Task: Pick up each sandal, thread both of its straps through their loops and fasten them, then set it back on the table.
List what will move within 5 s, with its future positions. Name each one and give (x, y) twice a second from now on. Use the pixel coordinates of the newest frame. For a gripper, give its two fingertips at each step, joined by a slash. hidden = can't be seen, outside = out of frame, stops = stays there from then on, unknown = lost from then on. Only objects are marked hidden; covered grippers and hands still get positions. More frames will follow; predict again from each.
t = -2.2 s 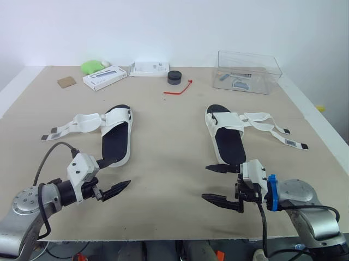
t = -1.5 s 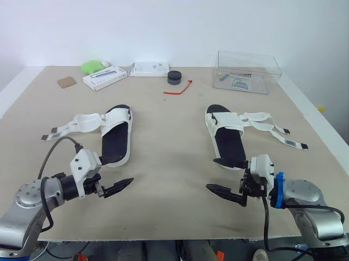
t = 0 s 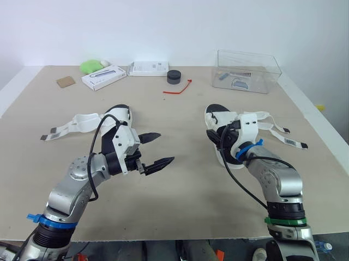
white and black strapped sandal: (231, 133) (231, 133) (215, 143) (191, 161) stops
left gripper: (161, 134)/(174, 157) (159, 134)/(174, 156) (155, 135)/(168, 157) (149, 138)/(160, 162) (151, 142)/(160, 167) (153, 145)/(158, 169) (156, 150)/(157, 164) (158, 156)/(155, 159) (160, 162)/(157, 163) (161, 164)/(157, 165) (162, 164)/(158, 166)
right gripper: (220, 134)/(206, 131) (219, 134)/(210, 132) (208, 150)/(203, 149) (194, 175)/(190, 178) (197, 173)/(194, 185) (199, 163)/(196, 186) (196, 149)/(193, 158) (193, 136)/(190, 130) (191, 136)/(188, 132) (186, 128)/(182, 123) (187, 121)/(184, 117)

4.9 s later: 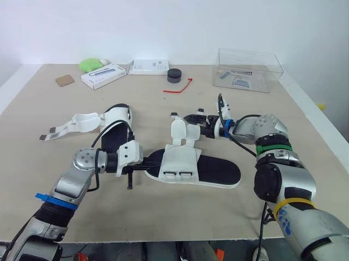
white and black strapped sandal: (189, 162) (189, 162) (191, 161) (190, 161) (190, 162) (190, 161) (189, 160) (187, 158) (185, 155) (185, 151) (185, 151)
right gripper: (187, 122)/(183, 117) (189, 119)/(188, 117) (186, 115)/(185, 114) (184, 147)/(184, 148) (179, 152)/(182, 156) (184, 141)/(187, 156) (200, 136)/(196, 166) (187, 166)/(184, 191) (181, 176)/(175, 196) (177, 173)/(170, 192) (174, 180)/(171, 183)

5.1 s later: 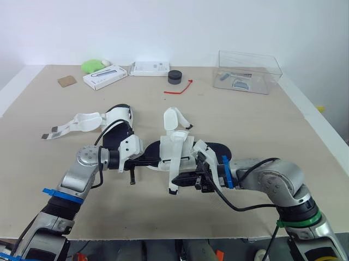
white and black strapped sandal: (185, 151) (186, 150) (187, 149) (187, 149) (188, 150) (190, 152) stops
right gripper: (173, 182)/(171, 181) (177, 156)/(175, 154) (182, 140)/(180, 139) (185, 143)/(183, 142) (188, 145)/(186, 144) (186, 146)/(184, 145) (186, 147)/(184, 146) (186, 149)/(184, 148) stops

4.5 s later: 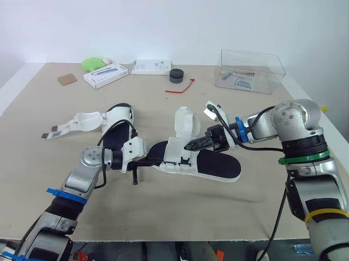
white and black strapped sandal: (192, 154) (192, 154) (192, 154) (192, 154) (193, 155) (194, 156) (195, 157) (195, 158) (196, 159) (196, 162) (197, 162)
right gripper: (185, 149)/(184, 148) (184, 149)/(182, 148) (184, 149)/(183, 148) (185, 149)/(184, 148) (186, 149)/(184, 148) (186, 150)/(184, 149) (185, 151)/(184, 150) (185, 152)/(183, 151) (185, 152)/(183, 151) (187, 157)/(185, 156) (187, 156)/(185, 154)

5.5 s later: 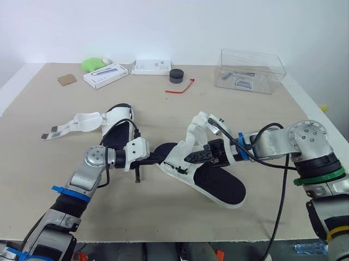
white and black strapped sandal: (198, 166) (198, 165) (198, 165) (198, 166) (198, 165) (197, 164) (197, 163) (195, 160) (190, 152) stops
right gripper: (185, 160)/(184, 159) (183, 162)/(181, 161) (183, 153)/(181, 151) (183, 155)/(180, 153) (184, 159)/(182, 158) (189, 162)/(187, 163) (194, 164)/(192, 167) (195, 162)/(193, 166) (189, 154)/(187, 156) (198, 147)/(193, 154) (200, 157)/(192, 169)

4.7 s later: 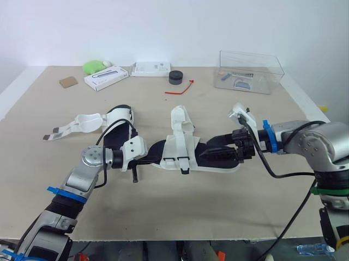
right gripper: (206, 144)/(198, 156) (197, 166)/(188, 178) (187, 168)/(179, 175) (184, 181)/(181, 182) (187, 201)/(185, 200) (188, 202)/(187, 204) (189, 170)/(194, 190) (182, 162)/(192, 184) (175, 168)/(188, 185) (175, 169)/(185, 185) (173, 170)/(184, 187)

